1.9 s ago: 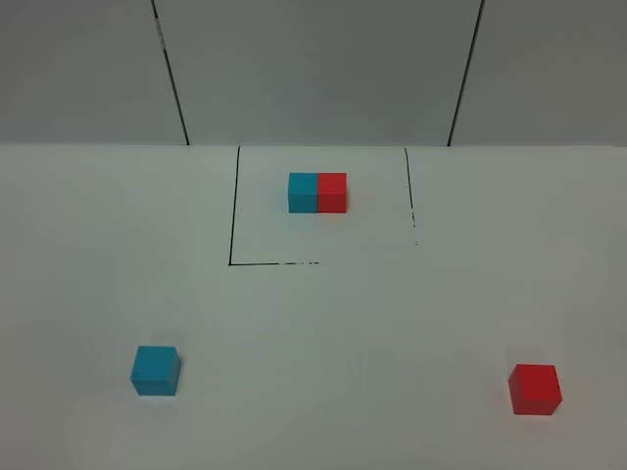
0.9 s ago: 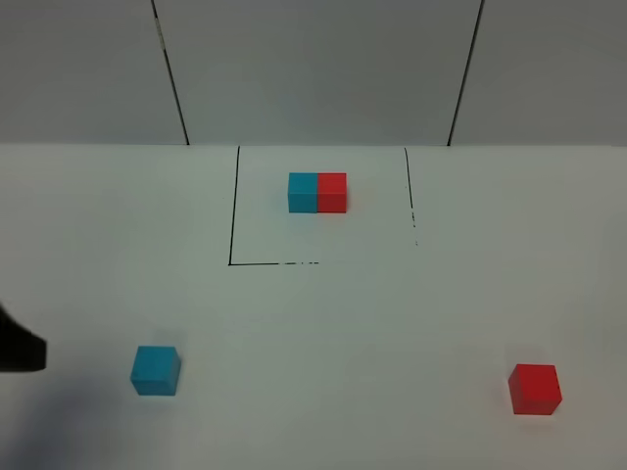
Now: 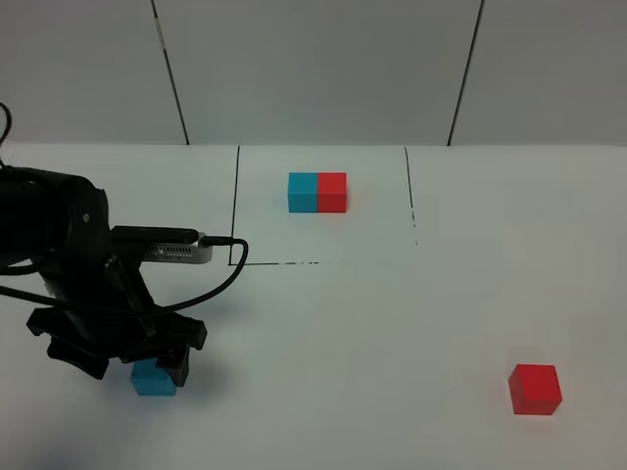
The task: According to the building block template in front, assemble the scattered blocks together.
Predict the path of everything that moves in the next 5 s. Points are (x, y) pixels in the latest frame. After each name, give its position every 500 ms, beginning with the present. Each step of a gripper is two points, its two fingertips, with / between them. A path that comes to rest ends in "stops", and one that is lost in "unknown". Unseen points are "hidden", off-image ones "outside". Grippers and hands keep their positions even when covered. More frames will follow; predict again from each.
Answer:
blue cube: (156, 370) (155, 371) (154, 371) (150, 343) (228, 280) (279, 282) (310, 307) (316, 323) (315, 329) stops
left gripper: (99, 376)/(180, 383) (109, 379)/(179, 386) (120, 382)/(179, 389) (120, 350)/(163, 362) (212, 291)/(229, 309) (269, 289)/(274, 314) (302, 307)/(302, 340) (308, 319)/(306, 355) (307, 324)/(304, 359) (307, 316)/(297, 359) (302, 301)/(293, 351)

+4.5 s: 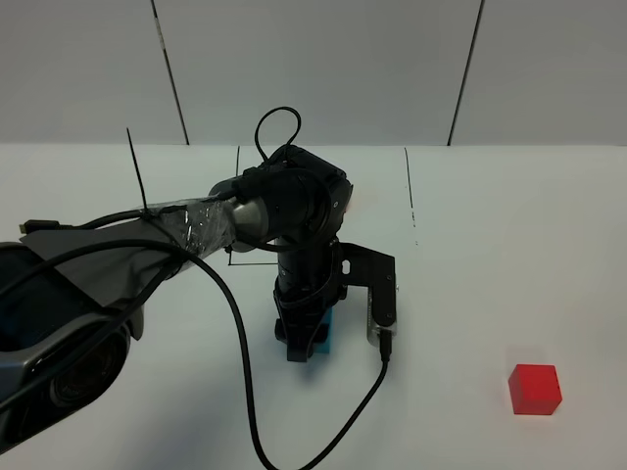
left gripper: (307, 315)/(297, 359) (296, 299)/(288, 348) (145, 250)/(153, 282) (0, 204)/(24, 218) outside outside outside outside outside outside outside

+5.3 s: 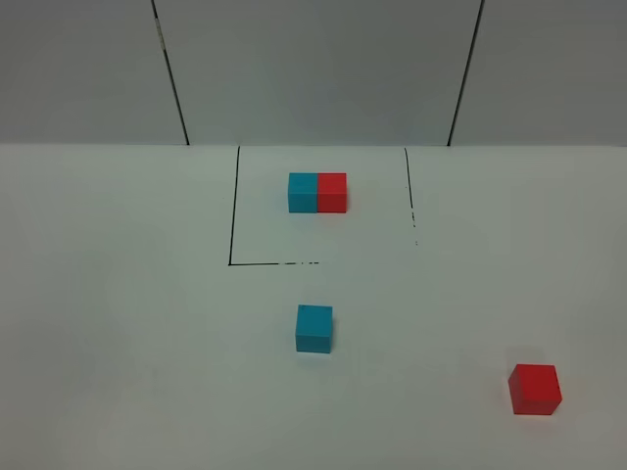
red cube: (535, 390) (535, 390) (535, 390) (535, 390) (535, 390) (535, 390) (535, 391) (516, 340) (454, 324) (394, 321) (381, 325)
right gripper: outside outside outside (487, 395)/(583, 393) (488, 395)/(583, 393) (492, 396)/(580, 395) (510, 404)/(566, 401) (497, 357)/(540, 338) (448, 349)/(468, 319) (402, 355)/(399, 318) (390, 360)/(387, 323)

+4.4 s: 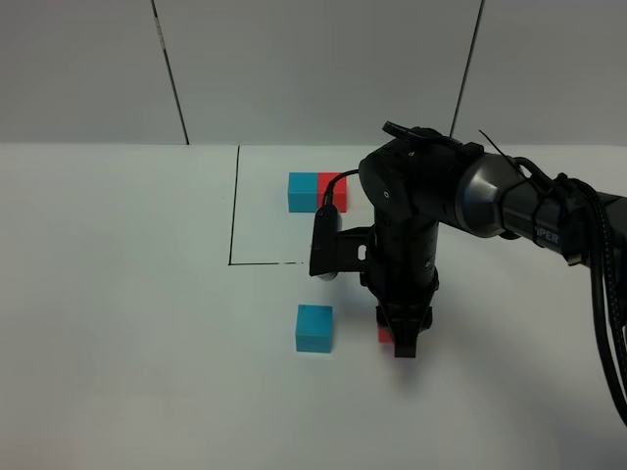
red cube: (397, 320) (383, 324) (370, 328) (357, 330) (351, 328) stops
right gripper: (405, 354)/(402, 317) (392, 359)/(390, 322) (380, 364)/(378, 326) (368, 366)/(366, 328) (362, 366)/(361, 328) (362, 366)/(360, 328) (363, 366)/(360, 326) (350, 359)/(353, 315) (412, 303)/(432, 273) (495, 242)/(528, 231) outside

